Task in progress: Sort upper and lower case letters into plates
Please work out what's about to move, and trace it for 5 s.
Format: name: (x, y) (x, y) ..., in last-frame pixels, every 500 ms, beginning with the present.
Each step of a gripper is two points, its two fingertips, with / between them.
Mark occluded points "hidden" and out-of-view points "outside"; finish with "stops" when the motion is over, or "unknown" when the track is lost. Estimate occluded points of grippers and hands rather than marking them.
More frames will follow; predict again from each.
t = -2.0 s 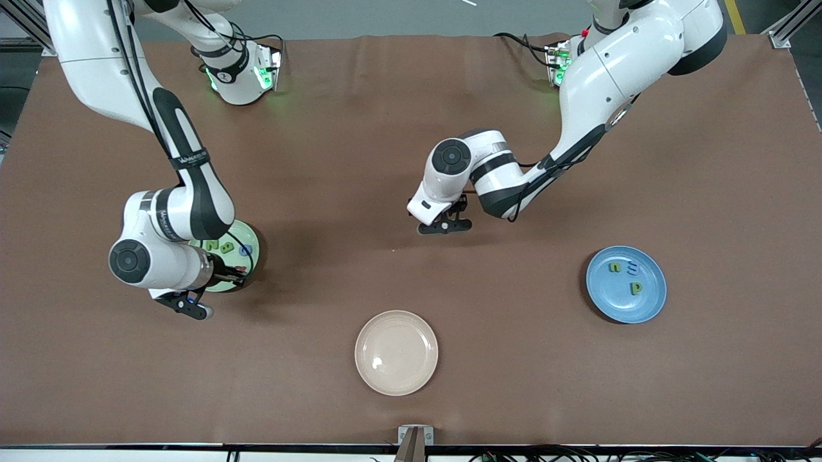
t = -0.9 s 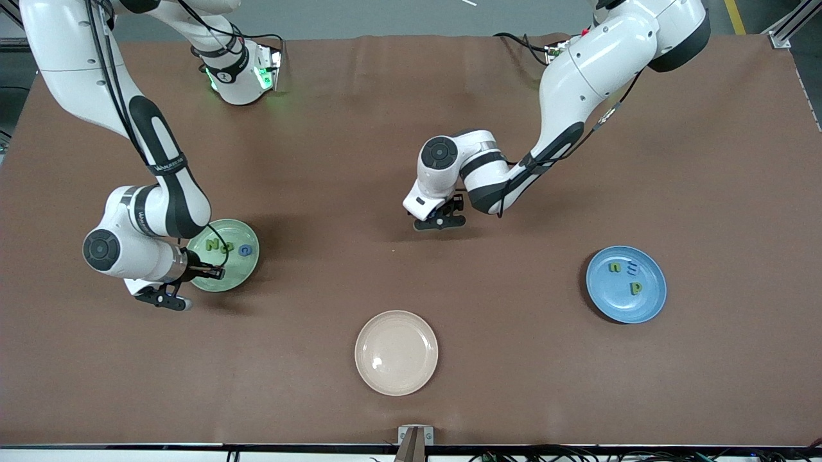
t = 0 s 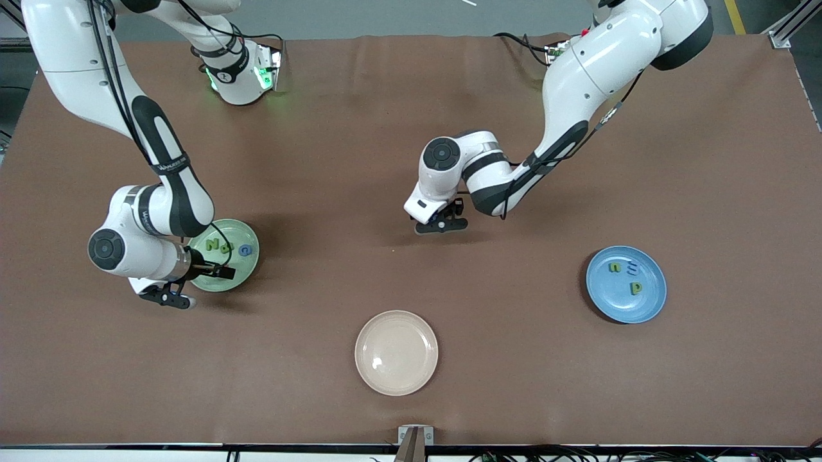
robot's left gripper: (428, 218)/(441, 217) (452, 222)/(466, 220) (516, 237)/(532, 237) (569, 260)/(585, 261) (601, 279)/(616, 282) (605, 287)/(620, 291) (606, 291)/(621, 294) (605, 293)/(630, 298) (612, 270)/(651, 278) (631, 250)/(675, 258) (633, 238)/(677, 247)
robot's right gripper: (201, 266)/(232, 273) (203, 267)/(233, 274) (204, 267)/(234, 274) (204, 268)/(234, 274) (204, 268)/(234, 274) (163, 264)/(199, 266) (114, 237)/(157, 238) (103, 229)/(147, 231) (104, 229)/(147, 231) (100, 228)/(144, 229) (94, 231)/(138, 232)

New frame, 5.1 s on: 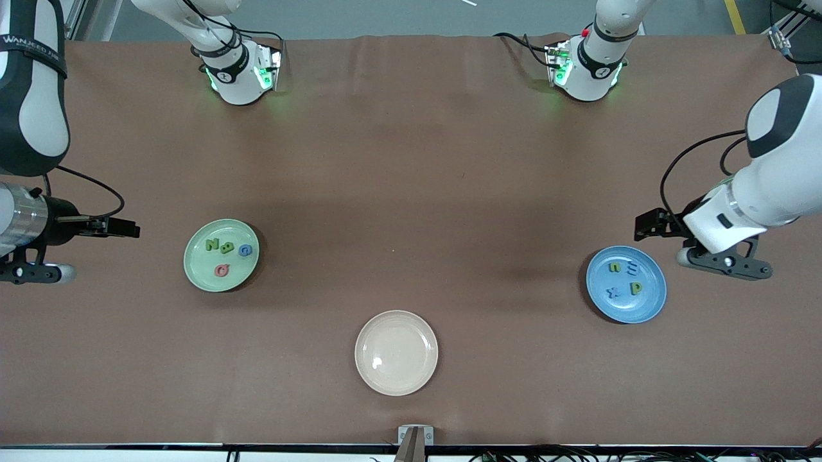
robot's left gripper: (637, 237)/(681, 246) (690, 219)/(741, 228) (713, 196)/(768, 201) (718, 192)/(774, 198) (718, 194)/(772, 194) (717, 195)/(771, 194) (726, 194)/(780, 193) (731, 194)/(786, 193) (731, 198)/(785, 197) (724, 199)/(777, 199) (709, 204)/(764, 204)
robot's right gripper: (93, 231)/(137, 232) (69, 234)/(115, 237) (73, 221)/(117, 223) (74, 197)/(121, 197) (75, 185)/(124, 185) (66, 173)/(116, 172) (63, 166)/(114, 165) stops

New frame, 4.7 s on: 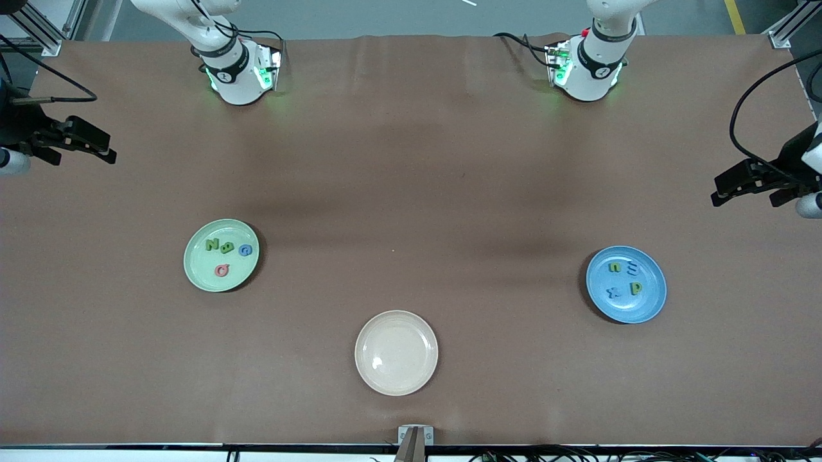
robot's left gripper: (715, 202)/(769, 202) (706, 204)/(761, 204) (705, 203)/(761, 203) (705, 203)/(761, 203) (705, 203)/(761, 203) (707, 201)/(763, 201) (715, 192)/(773, 192) (713, 184)/(770, 186) (721, 184)/(779, 185) stops

